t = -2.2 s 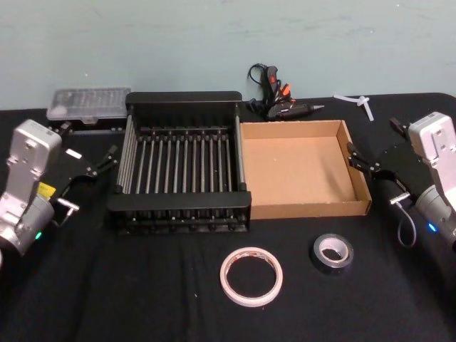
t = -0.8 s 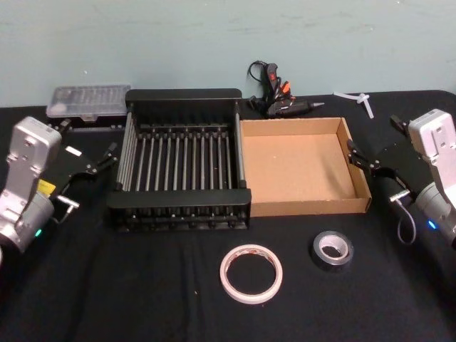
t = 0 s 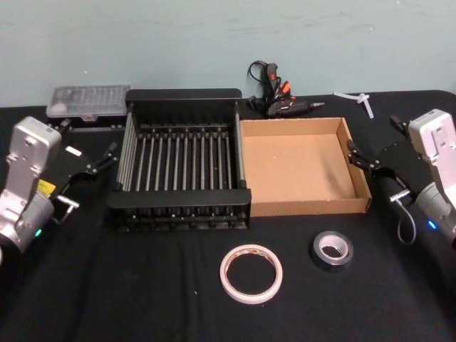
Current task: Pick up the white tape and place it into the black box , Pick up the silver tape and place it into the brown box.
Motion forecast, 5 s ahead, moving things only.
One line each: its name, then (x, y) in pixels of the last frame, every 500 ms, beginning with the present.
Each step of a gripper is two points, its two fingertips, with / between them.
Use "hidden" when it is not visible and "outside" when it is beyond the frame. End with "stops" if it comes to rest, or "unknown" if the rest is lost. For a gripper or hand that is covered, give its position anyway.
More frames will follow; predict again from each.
robot's right gripper: (351, 137)/(391, 116) (351, 139)/(391, 119) (349, 146)/(391, 127) (343, 176)/(383, 156) (341, 212)/(381, 192) (341, 233)/(380, 214) (336, 238)/(373, 219) (334, 238)/(371, 219) (334, 240)/(371, 221) (335, 239)/(368, 222) (344, 234)/(360, 226)

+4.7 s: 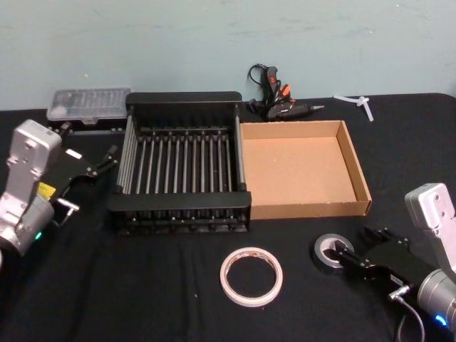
silver tape roll: (333, 253) (340, 249) (341, 249) (340, 229) (334, 191) (322, 154) (306, 136) (302, 139) (306, 148) (310, 157) (312, 160)
robot's right gripper: (338, 237)/(365, 224) (349, 233)/(357, 229) (351, 232)/(356, 229) (350, 214)/(356, 211) (349, 172)/(354, 168) (334, 132)/(340, 129) (316, 113)/(322, 110) (307, 126)/(313, 124) (307, 135)/(312, 133) (303, 135)/(314, 130) (294, 138)/(322, 126)

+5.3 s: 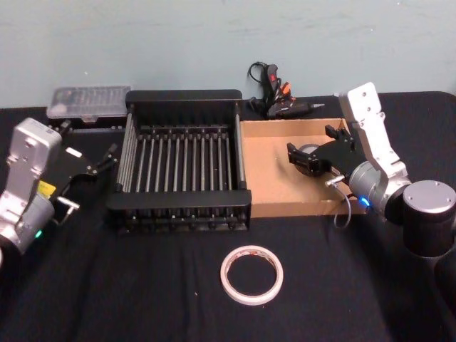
robot's right gripper: (290, 140)/(326, 125) (293, 137)/(329, 122) (299, 147)/(336, 128) (292, 188)/(328, 164) (278, 231)/(310, 202) (263, 251)/(294, 222) (254, 258)/(284, 228) (252, 260)/(282, 230) (252, 262)/(282, 232) (253, 262)/(283, 232) (256, 258)/(279, 235)

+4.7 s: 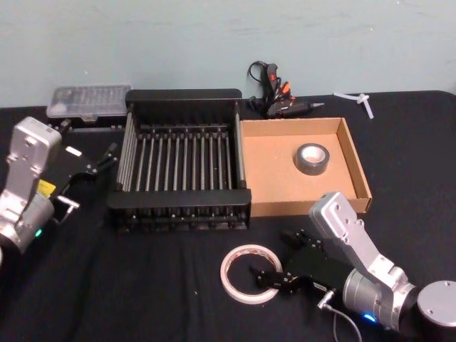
white tape roll: (251, 276) (253, 275) (256, 275) (256, 273) (253, 263) (248, 237) (239, 199) (223, 157) (204, 140) (198, 147) (200, 158)
robot's right gripper: (253, 261)/(283, 232) (258, 255)/(276, 237) (267, 249)/(272, 244) (268, 247)/(271, 244) (264, 236)/(267, 232) (259, 207)/(262, 203) (252, 167)/(255, 164) (236, 126)/(240, 122) (218, 113)/(221, 110) (212, 122)/(216, 119) (211, 124)/(215, 121)

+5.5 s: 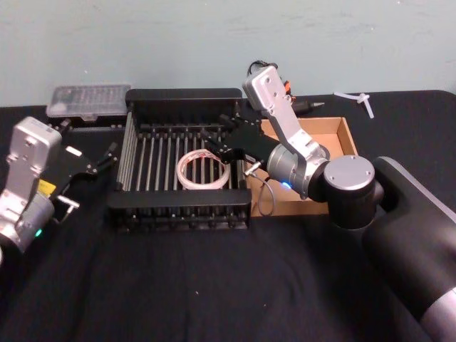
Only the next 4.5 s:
robot's right gripper: (203, 128)/(220, 116) (196, 133)/(227, 111) (195, 133)/(228, 110) (211, 106)/(246, 84) (275, 73)/(317, 56) (328, 105)/(371, 93) (323, 137)/(364, 126) stops

